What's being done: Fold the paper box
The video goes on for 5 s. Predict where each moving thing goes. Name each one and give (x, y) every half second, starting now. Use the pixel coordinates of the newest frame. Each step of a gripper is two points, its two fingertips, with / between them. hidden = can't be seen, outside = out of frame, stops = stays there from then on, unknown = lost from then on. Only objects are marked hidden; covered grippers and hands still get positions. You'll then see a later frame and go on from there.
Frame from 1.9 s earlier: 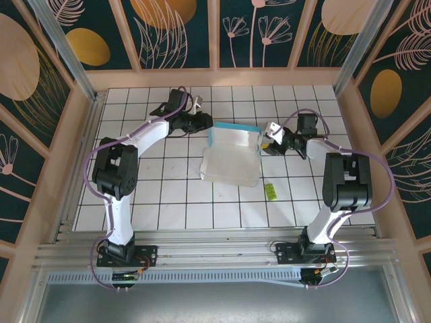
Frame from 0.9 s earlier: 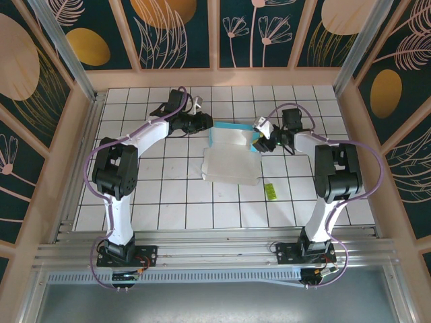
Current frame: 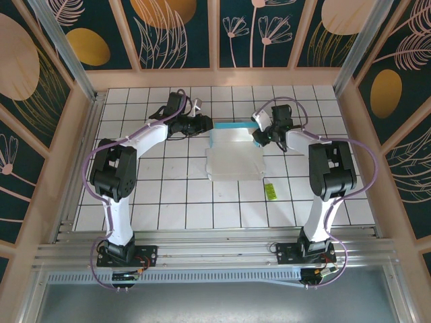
blue and white paper box: (235, 151) (236, 149) (237, 149) (238, 149) (238, 149) (236, 151) (237, 152) (237, 152) (237, 152) (239, 150) (244, 145)
robot's right gripper: (255, 135)/(257, 133) (255, 131)/(257, 130) (256, 130)/(257, 130) (256, 131)/(257, 130) (256, 132)/(257, 132) (253, 139)/(259, 136) (257, 141)/(265, 137) (267, 142)/(275, 141) (259, 139)/(267, 139) (259, 134)/(263, 134) (261, 131)/(261, 131)

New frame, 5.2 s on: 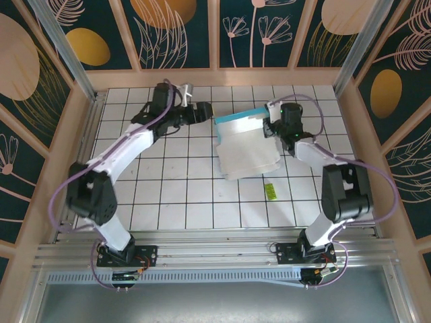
blue and white paper box: (246, 143) (255, 143) (244, 158) (242, 159) (242, 159) (240, 158) (226, 150) (211, 129) stops
robot's left gripper: (198, 114)/(212, 111) (169, 117)/(191, 128) (154, 132)/(178, 149) (164, 135)/(185, 151) (190, 144)/(204, 161) (195, 156)/(207, 176) (183, 148)/(202, 161) (170, 140)/(193, 139) (167, 144)/(189, 144) (190, 144)/(205, 164) (202, 158)/(209, 183)
robot's right gripper: (266, 120)/(267, 119) (242, 112)/(242, 112) (215, 153)/(212, 148) (218, 145)/(224, 136) (247, 185)/(256, 191) (249, 188)/(255, 192) (248, 165)/(249, 165) (232, 146)/(235, 147) (244, 138)/(259, 140) (259, 166)/(281, 172) (260, 186)/(283, 192)

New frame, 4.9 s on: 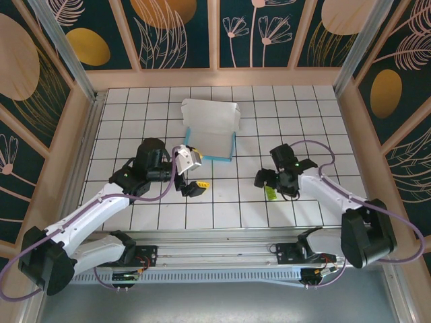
green toy brick: (270, 192) (270, 192) hidden hidden (228, 145) hidden hidden (211, 143) stops
robot's left gripper: (202, 158)/(209, 183) (202, 156)/(208, 183) (212, 149)/(217, 175) (201, 125)/(217, 144) (149, 118)/(175, 129) (152, 131)/(175, 149) (147, 127)/(173, 134) (137, 119)/(160, 117) (146, 105)/(164, 109) (161, 107)/(174, 116) (163, 105)/(176, 114)
robot's right gripper: (260, 183)/(283, 190) (259, 193)/(281, 197) (266, 194)/(276, 196) (263, 175)/(270, 176) (223, 149)/(228, 143) (216, 145)/(218, 139) (207, 143)/(214, 130) (247, 112)/(269, 109) (259, 122)/(278, 124) (242, 122)/(259, 120) (233, 117)/(243, 114)

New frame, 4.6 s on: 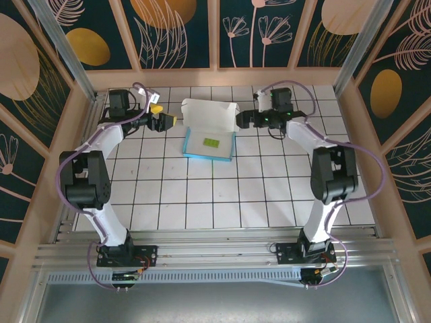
blue and white paper box: (211, 130) (213, 128) (216, 126) (226, 126) stops
green toy brick: (211, 143) (214, 141) (219, 140) (228, 138) (228, 138) (228, 138) (228, 138) (223, 135) stops
robot's left gripper: (162, 109)/(175, 117) (163, 105)/(176, 114) (160, 106)/(174, 114) (157, 97)/(172, 107) (151, 79)/(167, 78) (169, 90)/(182, 90) (182, 97)/(195, 103) (179, 99)/(193, 105) (180, 98)/(193, 111) (185, 97)/(197, 110) (190, 98)/(200, 111)
robot's right gripper: (237, 120)/(255, 117) (236, 116)/(242, 114) (244, 112)/(244, 112) (246, 115)/(255, 108) (254, 97)/(267, 100) (244, 100)/(260, 100) (248, 109)/(253, 108) (249, 112)/(250, 111) (250, 116)/(250, 116) stops

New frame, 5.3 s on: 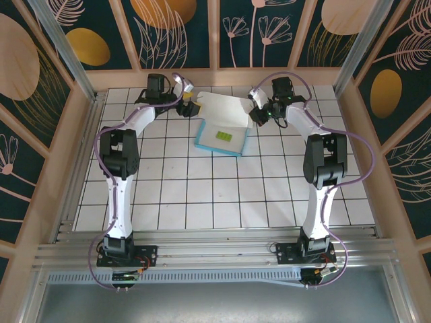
blue and white paper box: (224, 124) (224, 123) (224, 124) (225, 125) (227, 127) (230, 126) (236, 119) (236, 111) (236, 110) (237, 120) (238, 125)
green toy brick: (224, 137) (225, 136) (225, 137) (225, 139) (227, 142) (230, 141) (236, 135) hidden hidden (242, 122) (243, 120)
robot's left gripper: (192, 95)/(201, 106) (201, 96)/(205, 101) (207, 102)/(209, 104) (205, 104)/(208, 105) (207, 107)/(207, 107) (209, 106)/(209, 106) (212, 104)/(212, 104) (212, 105)/(212, 105) (214, 105)/(214, 105) (217, 106)/(217, 106) (219, 112)/(219, 112)
robot's right gripper: (250, 115)/(251, 115) (251, 114)/(251, 114) (252, 114)/(253, 114) (247, 115)/(251, 114) (245, 114)/(252, 114) (245, 111)/(255, 112) (252, 112)/(270, 116) (256, 110)/(277, 102) (247, 110)/(258, 91) (248, 110)/(257, 89) (247, 114)/(253, 93)

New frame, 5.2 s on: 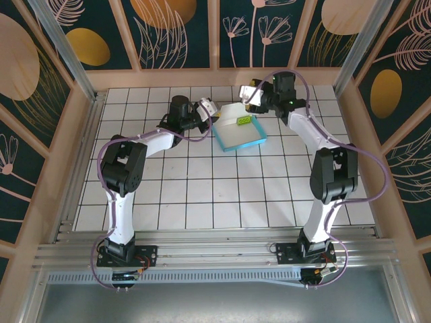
blue and white paper box: (238, 126) (238, 126) (238, 127) (237, 124) (228, 124) (215, 132) stops
green toy brick: (244, 120) (244, 119) (245, 118) (246, 118) (240, 123) (229, 135) stops
robot's left gripper: (219, 113)/(219, 113) (219, 114)/(219, 114) (219, 112)/(219, 112) (221, 111)/(221, 111) (212, 103)/(219, 112) (174, 96)/(192, 101) (150, 108)/(162, 101) (170, 114)/(178, 107) (176, 112)/(181, 105) (179, 116)/(185, 108) (183, 120)/(189, 112)
robot's right gripper: (246, 104)/(250, 87) (244, 103)/(246, 91) (247, 115)/(249, 95) (242, 106)/(243, 95) (235, 107)/(236, 106) (221, 114)/(222, 108) (247, 90)/(260, 89) (247, 103)/(254, 111) (241, 108)/(246, 116) (239, 109)/(243, 116) (238, 110)/(242, 118)

